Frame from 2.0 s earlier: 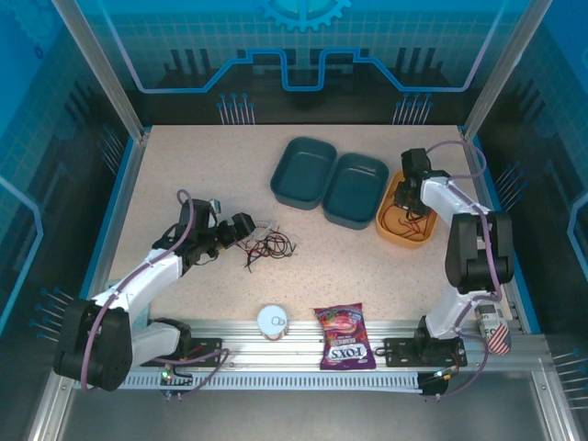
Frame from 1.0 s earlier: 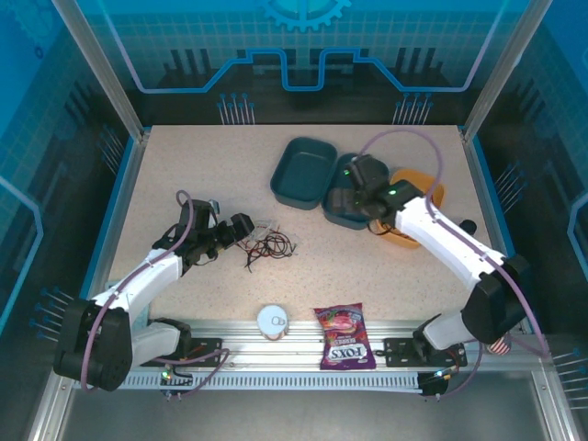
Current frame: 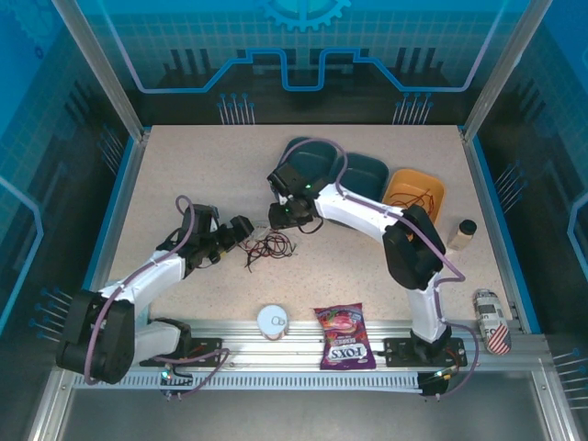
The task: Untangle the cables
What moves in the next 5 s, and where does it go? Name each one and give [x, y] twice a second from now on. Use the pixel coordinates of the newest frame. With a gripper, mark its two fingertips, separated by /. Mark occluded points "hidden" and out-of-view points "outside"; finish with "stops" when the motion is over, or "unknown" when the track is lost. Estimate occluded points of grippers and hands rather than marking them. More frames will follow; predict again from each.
red cable: [265, 244] [265, 244] [265, 244] [266, 242] [268, 236] [267, 231] [273, 223] [281, 206] [287, 193] [291, 185] [357, 166]
white cable: [271, 235] [271, 235] [271, 235] [270, 234] [269, 232] [272, 232] [277, 229] [286, 222] [298, 228] stops
white cable: [263, 231] [263, 231] [263, 231] [263, 229] [263, 228] [266, 227] [273, 225] [284, 220] [294, 227] stops
robot's left gripper: [229, 246]/[250, 229] [229, 247]/[251, 230] [230, 248]/[251, 230] [230, 248]/[252, 230] [230, 248]/[252, 231] [231, 247]/[252, 230] [233, 245]/[254, 229] [235, 239]/[256, 224] [237, 230]/[257, 217] [237, 216]/[256, 208] [234, 219]/[255, 212]
robot's right gripper: [277, 224]/[287, 222] [277, 225]/[285, 224] [280, 229]/[282, 228] [283, 224]/[283, 224] [281, 201]/[281, 201] [280, 185]/[280, 185] [278, 160]/[278, 160] [284, 138]/[284, 138] [294, 122]/[294, 122] [302, 112]/[302, 112] [379, 86]/[379, 86]

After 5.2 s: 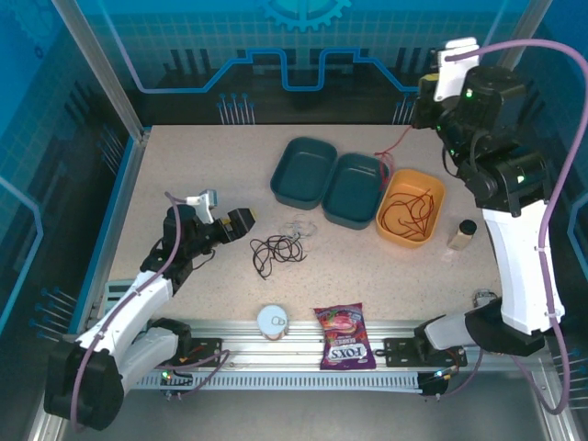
red cable: [390, 157] [396, 167] [401, 176] [405, 188] [406, 206] [406, 208] [406, 210] stops
robot's right gripper: [429, 80]/[429, 80] [461, 95]/[461, 95] [459, 94]/[459, 94] [439, 138]/[439, 138] [435, 165]/[435, 165] [445, 174]/[445, 174] [436, 184]/[436, 184] [423, 182]/[423, 182] [414, 179]/[414, 179] [406, 190]/[414, 190] [406, 172]/[419, 171]

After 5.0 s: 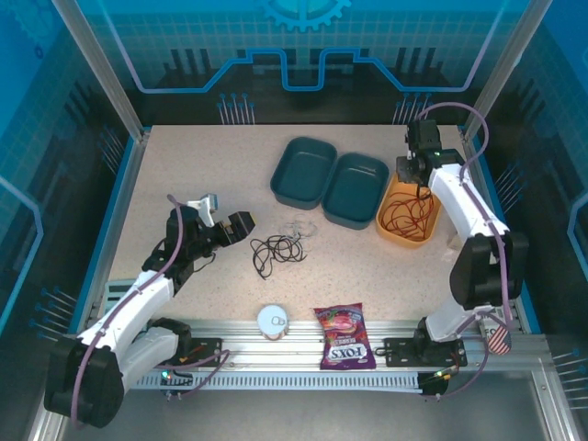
white cable: [300, 230] [300, 230] [300, 230] [300, 230] [300, 230] [300, 229] [300, 229] [300, 228] [295, 217] [296, 198] [296, 176]
robot's left gripper: [232, 227]/[253, 218] [238, 234]/[261, 225] [243, 241]/[268, 230] [251, 255]/[272, 245] [261, 254]/[269, 250] [261, 254]/[263, 253] [256, 252]/[256, 252] [237, 248]/[238, 247] stops
robot's right gripper: [406, 172]/[419, 172] [339, 194]/[371, 190] [297, 220]/[328, 213] [293, 228]/[320, 224] [297, 227]/[313, 224] [302, 231]/[313, 229] [307, 230]/[309, 230] [306, 221]/[306, 221] [301, 199]/[301, 199] [301, 183]/[301, 183] [307, 153]/[307, 153]

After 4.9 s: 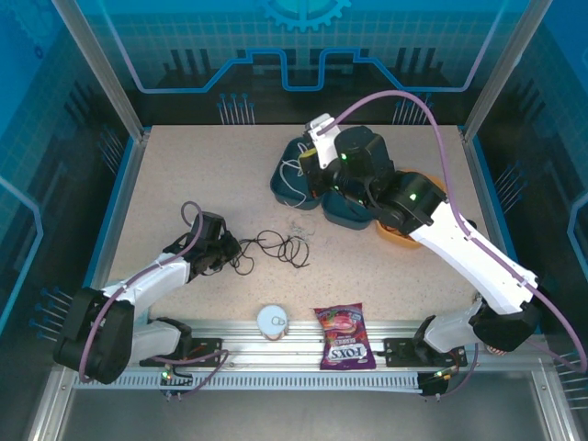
white cable: [293, 175] [306, 180] [345, 166] [352, 178] [356, 182] [358, 185] stops
robot's left gripper: [234, 249]/[236, 247] [232, 251]/[242, 243] [222, 252]/[246, 235] stops
robot's right gripper: [304, 158]/[304, 158] [318, 143]/[318, 143] [353, 131]/[353, 131] [363, 147]/[363, 147] [360, 160]/[361, 160] [357, 170]/[363, 169] [319, 198]/[326, 195] [308, 223]/[318, 222] [304, 229]/[314, 229] [302, 232]/[313, 232] [300, 229]/[309, 229]

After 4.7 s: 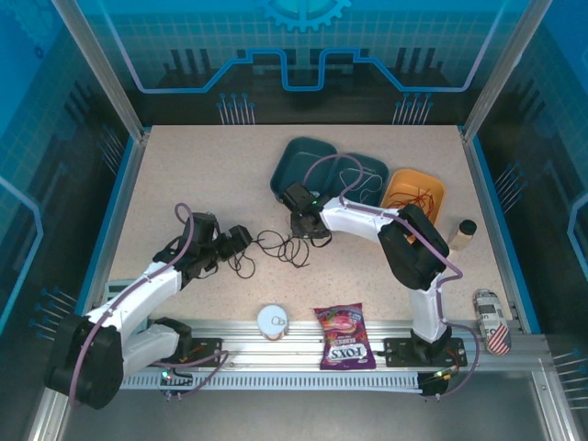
white cable: [299, 232] [298, 232] [285, 225] [273, 222] [275, 235] [275, 242] [273, 241] [271, 240] [269, 239] [263, 228] [264, 218]
robot's left gripper: [221, 253]/[246, 238] [221, 254]/[246, 238] [221, 253]/[246, 238] [226, 245]/[249, 231] [238, 237]/[255, 226] [241, 240]/[258, 228] [232, 240]/[252, 227] [216, 245]/[239, 226] [213, 249]/[236, 230] [219, 245]/[242, 228] [228, 229]/[248, 215]
robot's right gripper: [301, 231]/[313, 231] [302, 229]/[306, 229] [289, 223]/[289, 223] [276, 217]/[276, 217] [275, 234]/[277, 233] [278, 230]/[283, 229] [269, 227]/[277, 224] [266, 234]/[273, 231] [265, 232]/[265, 232] [255, 203]/[255, 203] [256, 197]/[256, 197]

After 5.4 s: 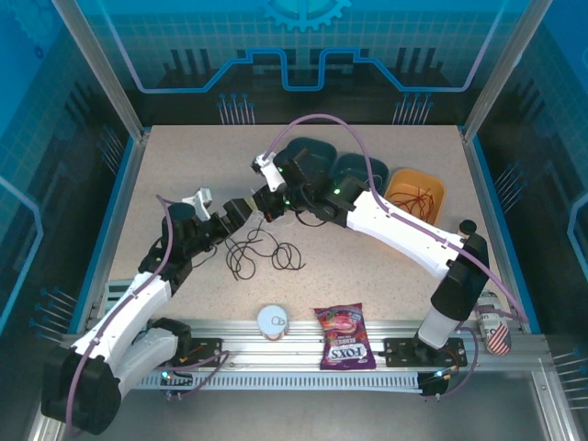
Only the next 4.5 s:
white cable: [268, 212] [267, 210] [249, 210] [287, 199] [325, 188] [348, 183] [350, 188] [347, 195] stops
robot's left gripper: [235, 220]/[251, 205] [245, 217]/[257, 205] [236, 231]/[249, 218] [235, 240]/[248, 227] [231, 244]/[250, 226] [227, 244]/[246, 227] [225, 246]/[245, 229] [224, 247]/[244, 230] [223, 246]/[244, 228] [231, 231]/[255, 218]
robot's right gripper: [257, 199]/[257, 199] [253, 197]/[253, 197] [258, 191]/[258, 191] [276, 178]/[276, 178] [316, 148]/[316, 148] [352, 137]/[352, 137] [353, 154]/[353, 154] [351, 163]/[362, 162] [350, 172]/[385, 167] [368, 176]/[403, 172]

